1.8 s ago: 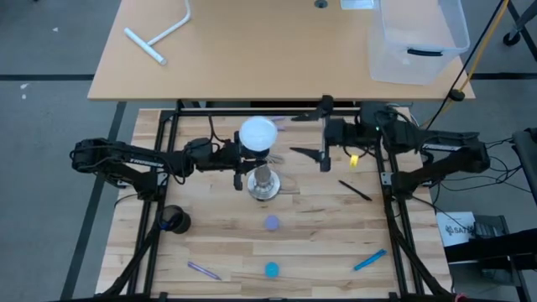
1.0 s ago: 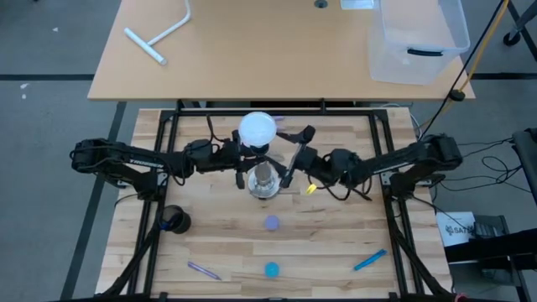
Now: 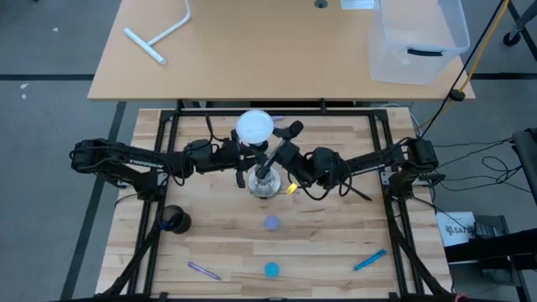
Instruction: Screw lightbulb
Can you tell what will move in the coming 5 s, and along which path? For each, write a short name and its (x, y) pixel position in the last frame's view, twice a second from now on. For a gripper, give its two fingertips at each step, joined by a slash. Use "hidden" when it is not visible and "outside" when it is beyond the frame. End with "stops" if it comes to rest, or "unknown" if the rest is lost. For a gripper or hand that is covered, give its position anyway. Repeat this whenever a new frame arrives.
robot's left gripper: (264, 152)/(265, 156) (264, 153)/(265, 157) (265, 156)/(265, 160) (265, 162)/(265, 166) (265, 163)/(265, 167) (265, 162)/(265, 166) (264, 155)/(265, 159) (264, 152)/(264, 156) (263, 152)/(264, 156) (264, 156)/(264, 160) (265, 165)/(264, 169)
robot's right gripper: (248, 139)/(259, 124) (250, 136)/(257, 126) (251, 139)/(254, 128) (254, 147)/(253, 136) (257, 152)/(254, 139) (276, 149)/(275, 129) (274, 150)/(282, 131) (255, 146)/(266, 128) (244, 139)/(254, 122) (245, 140)/(249, 128) (249, 147)/(249, 136)

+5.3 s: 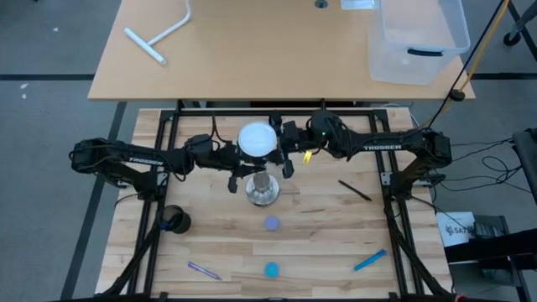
white light bulb: (258, 139) (256, 142) (255, 144) (257, 143) (256, 141) (255, 136) (255, 130) (254, 128) (254, 129) (253, 131) (255, 137)
robot's left gripper: (264, 170)/(264, 175) (264, 172)/(263, 176) (264, 171)/(263, 176) (265, 165)/(264, 169) (265, 163)/(265, 167) (265, 161)/(265, 166) (264, 155)/(265, 159) (264, 154)/(265, 158) (264, 154)/(265, 158) (264, 158)/(265, 162) (265, 165)/(264, 170)
robot's right gripper: (251, 151)/(249, 141) (254, 161)/(250, 145) (276, 167)/(270, 144) (274, 170)/(272, 148) (270, 171)/(273, 150) (285, 161)/(291, 142) (265, 156)/(273, 135) (246, 147)/(257, 128) (250, 137)/(257, 126) (248, 139)/(253, 128) (252, 148)/(252, 137)

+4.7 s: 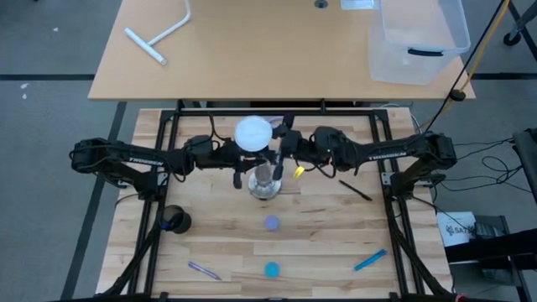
robot's right gripper: (250, 142)/(253, 131) (254, 155)/(252, 144) (254, 157)/(252, 143) (280, 165)/(276, 145) (274, 166)/(279, 151) (263, 166)/(270, 151) (260, 153)/(272, 136) (255, 147)/(265, 130) (252, 141)/(260, 125) (251, 140)/(255, 127) (250, 145)/(252, 133)

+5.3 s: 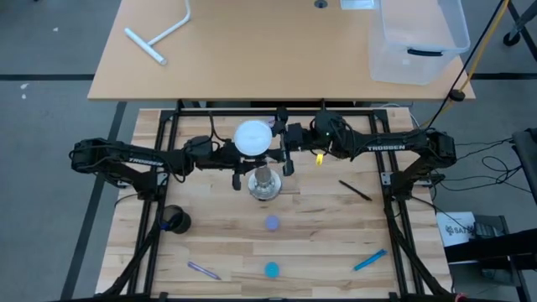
robot's right gripper: (253, 153)/(251, 141) (260, 155)/(256, 146) (262, 156)/(257, 146) (269, 162)/(259, 144) (276, 154)/(272, 135) (263, 155)/(266, 136) (251, 155)/(257, 136) (249, 148)/(253, 137) (250, 146)/(253, 136) (252, 151)/(251, 141) (256, 161)/(253, 151)

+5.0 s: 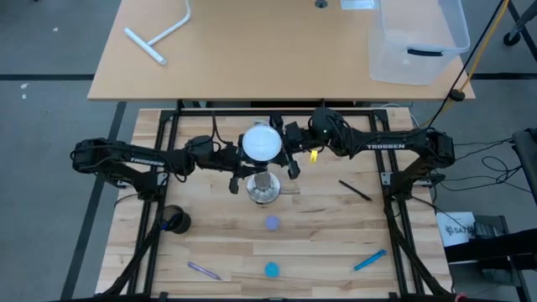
robot's right gripper: (256, 161)/(253, 151) (256, 166)/(251, 152) (259, 160)/(255, 139) (266, 158)/(264, 138) (261, 156)/(265, 135) (248, 153)/(255, 133) (246, 152)/(254, 131) (247, 149)/(252, 136) (250, 152)/(251, 140) (253, 155)/(251, 144) (255, 167)/(250, 149)

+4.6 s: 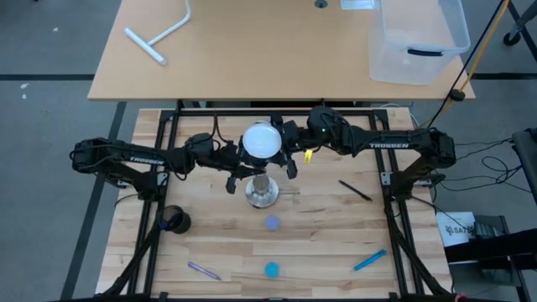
white light bulb: (262, 141) (260, 143) (259, 145) (260, 142) (258, 133) (255, 128) (252, 131) (251, 138) (255, 143) (261, 145) (263, 151)
robot's left gripper: (264, 174)/(262, 178) (263, 176)/(262, 180) (263, 175)/(262, 180) (264, 170)/(264, 174) (265, 161)/(265, 165) (264, 156)/(265, 160) (264, 157)/(265, 161) (265, 161)/(265, 166) (264, 170)/(264, 175) (264, 173)/(263, 178) (263, 177)/(262, 182)
robot's right gripper: (254, 157)/(251, 147) (255, 166)/(250, 146) (277, 149)/(277, 127) (269, 164)/(272, 142) (257, 159)/(265, 138) (244, 143)/(258, 124) (244, 138)/(252, 127) (244, 144)/(249, 134) (247, 153)/(247, 142) (254, 162)/(250, 152) (256, 169)/(251, 158)

